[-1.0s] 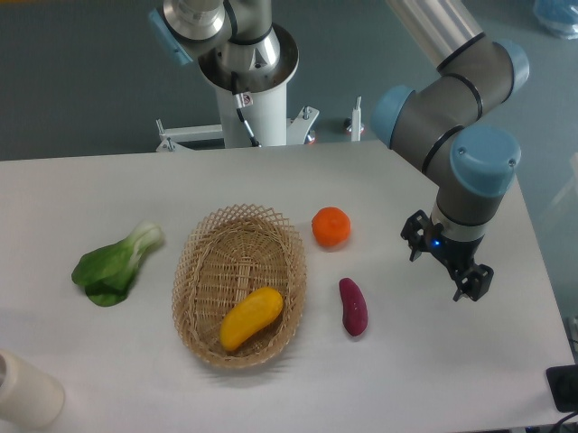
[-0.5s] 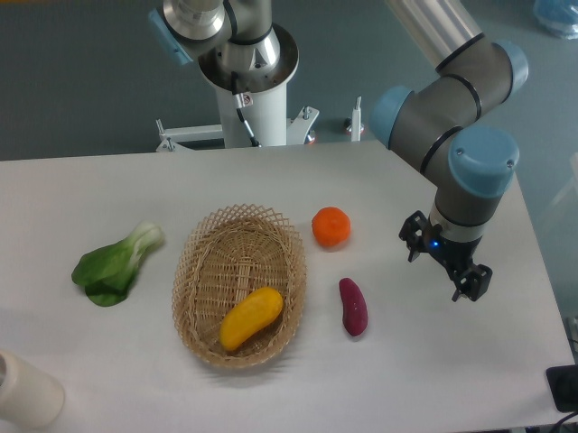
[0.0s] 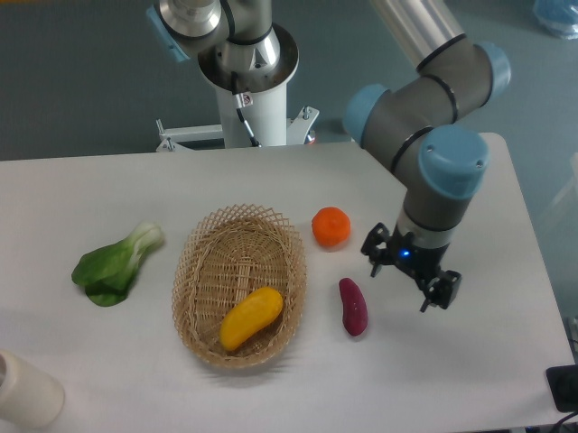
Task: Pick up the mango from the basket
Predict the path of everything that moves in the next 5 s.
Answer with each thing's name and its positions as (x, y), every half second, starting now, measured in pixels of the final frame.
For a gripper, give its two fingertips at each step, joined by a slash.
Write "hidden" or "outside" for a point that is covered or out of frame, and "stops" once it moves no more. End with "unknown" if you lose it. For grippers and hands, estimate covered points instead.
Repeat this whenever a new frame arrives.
yellow mango: (251, 318) (251, 318) (251, 318) (251, 318) (250, 316) (250, 314) (263, 312) (325, 309) (387, 306) (428, 304) (451, 297)
gripper: (424, 307)/(376, 276) (360, 315)/(316, 283) (286, 321)/(245, 290) (278, 321)/(239, 291) (259, 328)/(220, 299) (262, 333)/(227, 306) (247, 318)/(238, 310) (318, 308)/(305, 301) (393, 308)/(380, 301) (435, 307)/(420, 299) (461, 300)/(445, 290)

